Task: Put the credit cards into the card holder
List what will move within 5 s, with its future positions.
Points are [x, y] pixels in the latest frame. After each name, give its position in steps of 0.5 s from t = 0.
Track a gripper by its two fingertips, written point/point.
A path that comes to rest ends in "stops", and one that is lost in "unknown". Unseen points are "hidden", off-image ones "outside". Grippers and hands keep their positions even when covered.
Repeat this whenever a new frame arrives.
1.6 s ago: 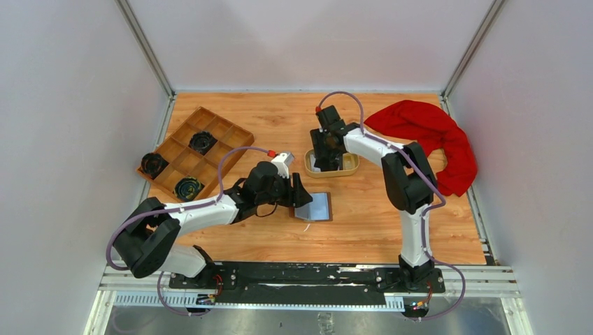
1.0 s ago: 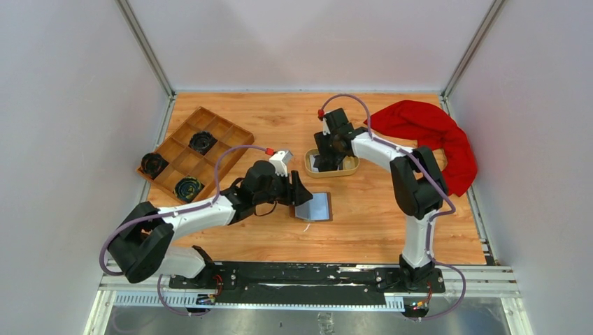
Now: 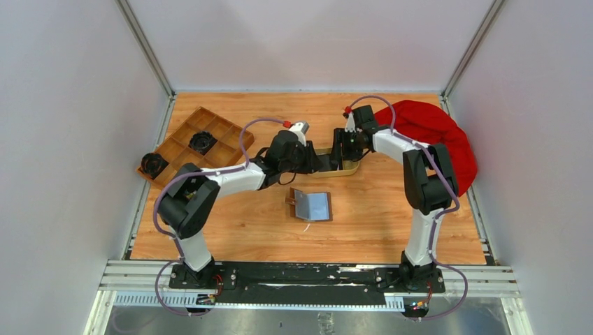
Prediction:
black credit card: [328, 164] [328, 164] [328, 164] [328, 164] [327, 163] [327, 162] [328, 161] [329, 160] [332, 157] [333, 151] [333, 150]
robot's left gripper: [318, 164]/[322, 164] [314, 155]/[319, 156] [313, 156]/[323, 157] [317, 156]/[327, 156] [318, 156]/[327, 156] [318, 157]/[327, 157] [317, 158]/[326, 158] [315, 153]/[324, 154] [297, 144]/[308, 148] [299, 146]/[317, 152] [313, 163]/[325, 165]
robot's right gripper: [331, 158]/[343, 159] [332, 158]/[343, 159] [331, 158]/[342, 160] [331, 157]/[340, 159] [327, 156]/[334, 159] [329, 158]/[332, 160] [332, 157]/[333, 158] [334, 155]/[335, 156] [337, 152]/[338, 152] [338, 146]/[339, 146] [337, 145]/[338, 145]

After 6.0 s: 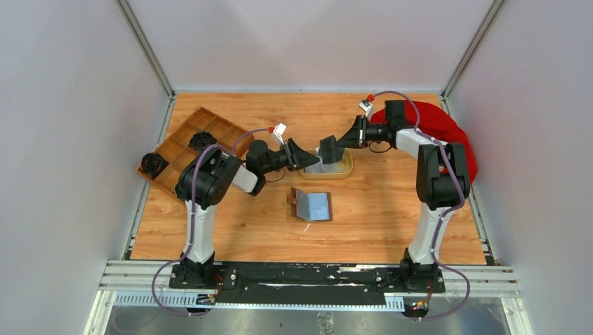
black credit card: [331, 149] [330, 149] [331, 149] [329, 156] [326, 158] [322, 160] stops
robot's left gripper: [317, 161]/[319, 159] [320, 160]/[322, 159] [322, 159]/[322, 159] [321, 163]/[321, 163] [318, 163]/[318, 163] [314, 168]/[314, 168] stops
robot's right gripper: [336, 144]/[336, 144] [335, 144]/[336, 144] [335, 144]/[336, 145] [335, 151]/[335, 151] [335, 151]/[338, 154] [339, 149]/[343, 148] [335, 155]/[334, 136] [331, 161]/[327, 143] [324, 160]/[322, 152] [328, 161]/[326, 153] [331, 165]/[329, 156]

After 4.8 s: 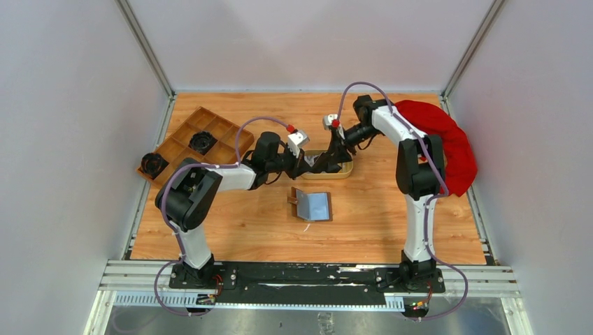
black credit card: [332, 165] [332, 165] [330, 162] [332, 173] [337, 201] [343, 224] [344, 229] [333, 230] [328, 222] [327, 216] [332, 211]
robot's left gripper: [312, 169]/[312, 169] [312, 169]/[312, 169] [310, 167]/[312, 169] [302, 161]/[311, 169] [282, 152]/[298, 170] [306, 212]/[309, 243] [325, 222]/[329, 245] [329, 234]/[330, 237] [323, 226]/[323, 226] [323, 218]/[323, 218] [327, 215]/[327, 215]
robot's right gripper: [330, 164]/[327, 156] [331, 163]/[330, 158] [331, 160]/[331, 160] [345, 154]/[345, 154] [352, 188]/[352, 188] [349, 230]/[349, 230] [346, 228]/[346, 228] [345, 228]/[345, 228] [349, 235]/[339, 211] [341, 210]/[338, 191] [337, 201]/[335, 195]

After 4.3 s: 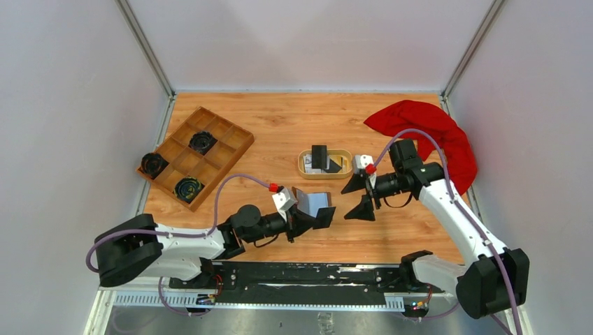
brown card holder with blue lining: [311, 205] [311, 205] [311, 205] [311, 205] [311, 205] [311, 204] [316, 205] [321, 202] [323, 198] [325, 192] [327, 185]
black credit card: [324, 217] [330, 213] [330, 209] [327, 207] [325, 207] [323, 207] [325, 199] [333, 191] [333, 189] [333, 185] [333, 181]
robot's left gripper: [319, 221]/[319, 221] [326, 217]/[326, 217] [326, 211]/[326, 212] [287, 198]/[303, 207] [288, 208]/[304, 210] [294, 211]/[300, 211] [300, 209]/[300, 209] [308, 206]/[308, 206] [309, 204]/[309, 204] [312, 197]/[312, 197] [315, 188]/[315, 188]
robot's right gripper: [344, 216]/[341, 194] [338, 206]/[336, 193] [335, 197]/[335, 197] [333, 196]/[333, 196] [329, 197]/[329, 197] [328, 196]/[328, 196] [331, 189]/[331, 189] [342, 183]/[342, 183] [341, 181]/[341, 181] [341, 177]/[341, 177] [343, 170]/[343, 170]

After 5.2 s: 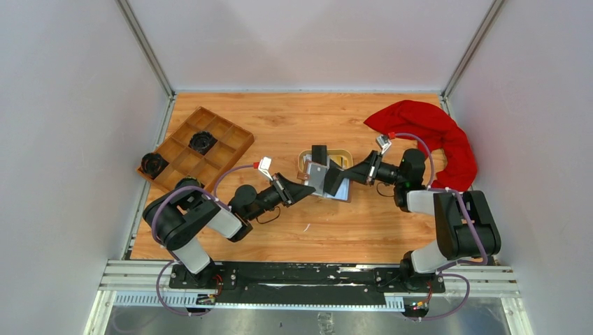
brown card holder with blue lining: [328, 182] [329, 185] [332, 187] [335, 189] [332, 192] [326, 201] [323, 208] [321, 213] stops
black credit card: [334, 180] [330, 184] [330, 185] [328, 185] [324, 188] [319, 198] [316, 204] [313, 209] stops
robot's left gripper: [315, 188]/[315, 188] [315, 189]/[315, 189] [318, 190]/[318, 190] [323, 190]/[323, 190] [318, 196]/[318, 196] [313, 205]/[313, 205] [309, 214]/[309, 214] [308, 218]/[308, 218] stops
robot's right gripper: [340, 173]/[340, 173] [336, 176]/[336, 176] [335, 176]/[335, 176] [334, 175]/[334, 175] [332, 174]/[333, 175] [333, 186]/[333, 186] [328, 218]/[328, 218] [325, 220]/[325, 220] stops

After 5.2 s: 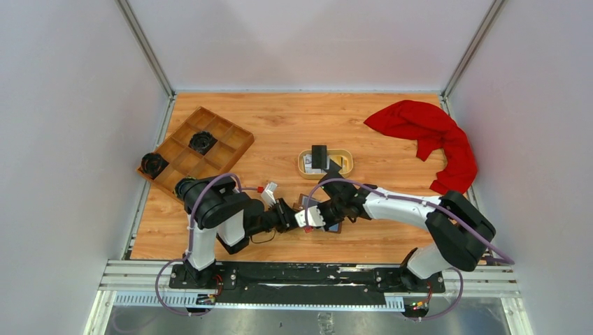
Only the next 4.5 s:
robot's left gripper: [309, 221]/[310, 220] [308, 222]/[311, 219] [305, 219]/[308, 217] [301, 215]/[305, 213] [302, 214]/[303, 214] [304, 215]/[304, 215] [304, 216]/[305, 215] [307, 217]/[309, 216] [306, 217]/[310, 214] [297, 215]/[301, 213]
robot's right gripper: [321, 219]/[320, 218] [321, 220]/[319, 217] [317, 216]/[317, 216] [323, 217]/[323, 217] [321, 214]/[321, 214] [320, 210]/[320, 210] stops

